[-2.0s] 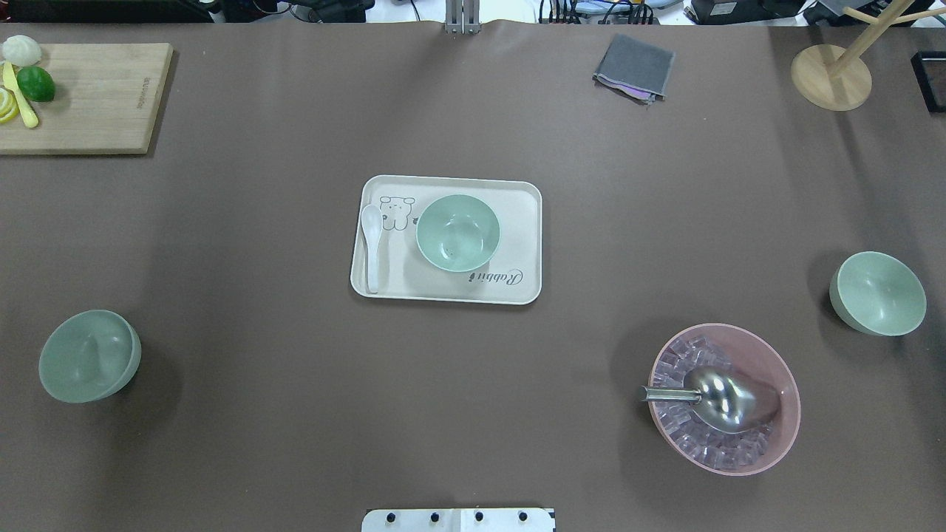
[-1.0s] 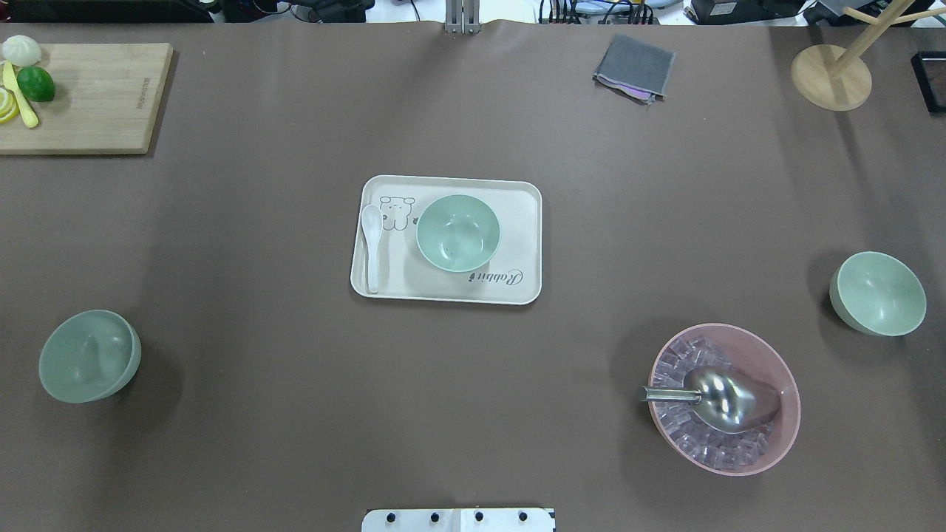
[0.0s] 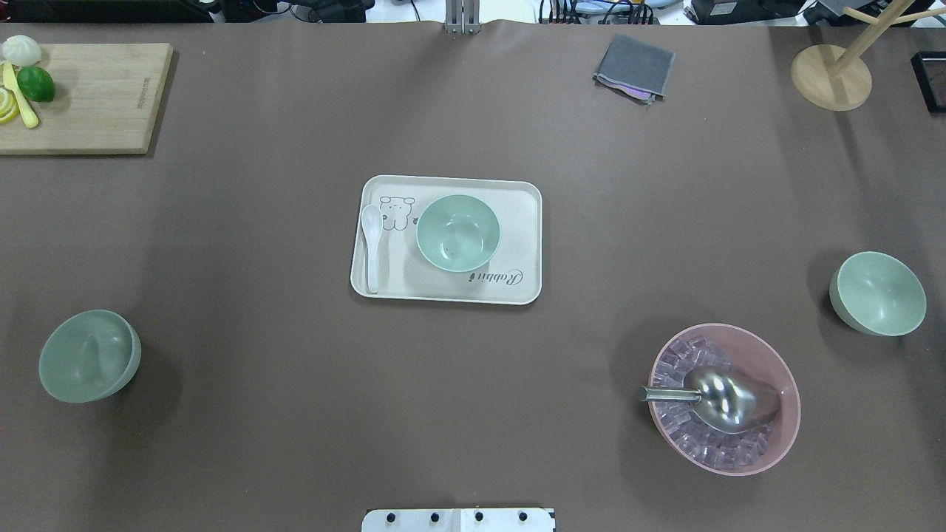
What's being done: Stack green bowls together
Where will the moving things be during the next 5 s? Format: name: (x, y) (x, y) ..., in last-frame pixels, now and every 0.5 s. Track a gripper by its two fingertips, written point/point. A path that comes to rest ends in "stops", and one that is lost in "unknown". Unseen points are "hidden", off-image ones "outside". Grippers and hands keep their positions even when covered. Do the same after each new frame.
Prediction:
green bowl: (878, 294) (878, 294) (878, 294) (878, 294) (878, 294) (871, 290) (861, 283) (832, 219) (755, 165) (661, 155) (595, 166)
robot's left gripper: outside outside outside outside outside outside outside outside (14, 290)/(58, 294) (29, 343)/(70, 349) (44, 351)/(66, 355)
robot's right gripper: outside outside outside (890, 253)/(933, 244) (881, 274)/(919, 264) (890, 278)/(904, 275) (890, 276)/(893, 275) (866, 218)/(869, 218) (793, 167)/(796, 167) (690, 166)/(693, 166) (629, 174)/(632, 175)

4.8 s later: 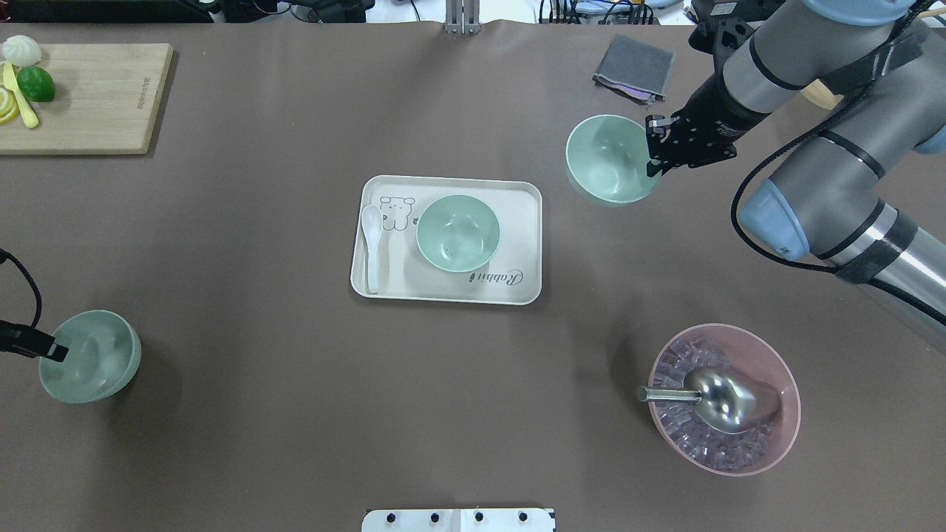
green bowl: (613, 160) (561, 177) (507, 194) (467, 203) (458, 209) (452, 215) (458, 228) stops
green bowl: (90, 356) (106, 354) (136, 341) (189, 307) (221, 283) (252, 261) (284, 242) (381, 222) (453, 210) (463, 212) (462, 209)
robot's left gripper: (36, 349)/(68, 354) (60, 352)/(63, 352) (105, 339)/(106, 339) (163, 303)/(165, 303) (208, 274)/(210, 273) (214, 271)/(216, 271) (249, 247)/(250, 247) (342, 214)/(344, 213) (416, 223)/(418, 223) (424, 220)/(426, 220) (422, 218)/(424, 218)
robot's right gripper: (649, 172)/(651, 172) (598, 184)/(601, 185) (549, 209)/(552, 209) (503, 217)/(506, 217) (491, 222)/(494, 223) (491, 228)/(494, 229) (488, 210)/(524, 223) (585, 163)/(636, 181) (702, 158)/(750, 168) (732, 164)/(780, 171) (733, 165)/(781, 172)

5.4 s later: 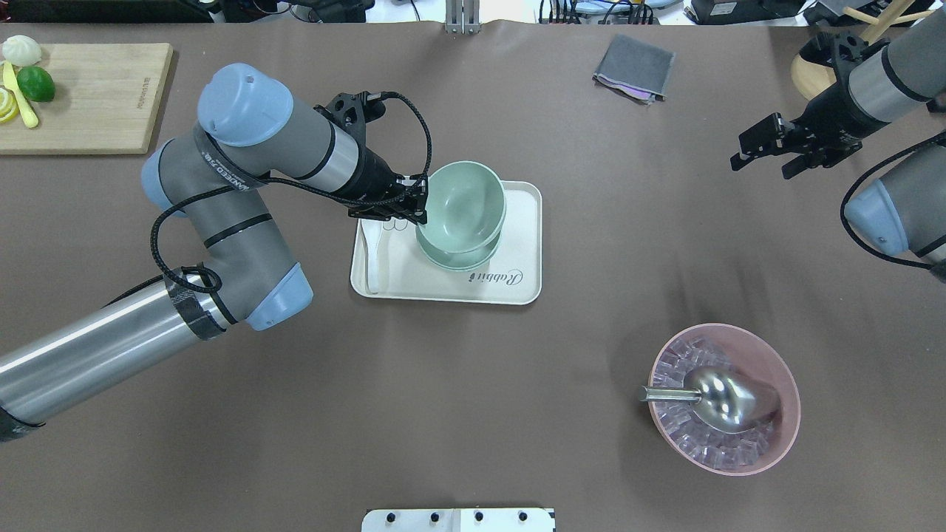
robot's left gripper: (421, 217)/(423, 216) (408, 213)/(431, 207) (362, 205)/(410, 191) (242, 181)/(295, 181) (41, 152)/(95, 173) outside outside outside outside outside outside
robot's right gripper: (733, 166)/(781, 173) (734, 166)/(781, 173) (743, 164)/(791, 171) (823, 174)/(870, 176) (874, 193)/(920, 186) outside outside outside outside outside outside

